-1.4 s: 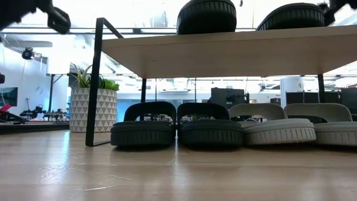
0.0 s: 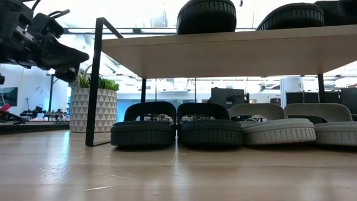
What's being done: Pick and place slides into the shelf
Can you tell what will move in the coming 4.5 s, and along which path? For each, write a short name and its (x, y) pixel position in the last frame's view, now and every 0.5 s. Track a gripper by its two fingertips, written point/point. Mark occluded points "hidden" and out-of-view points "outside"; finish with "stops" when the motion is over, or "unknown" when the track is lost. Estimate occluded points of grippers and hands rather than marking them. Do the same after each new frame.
right gripper: (306, 17)/(312, 37) (313, 25)/(320, 43) (315, 28)/(323, 45) (313, 27)/(320, 44) (310, 25)/(318, 42) (307, 23)/(315, 41) stops

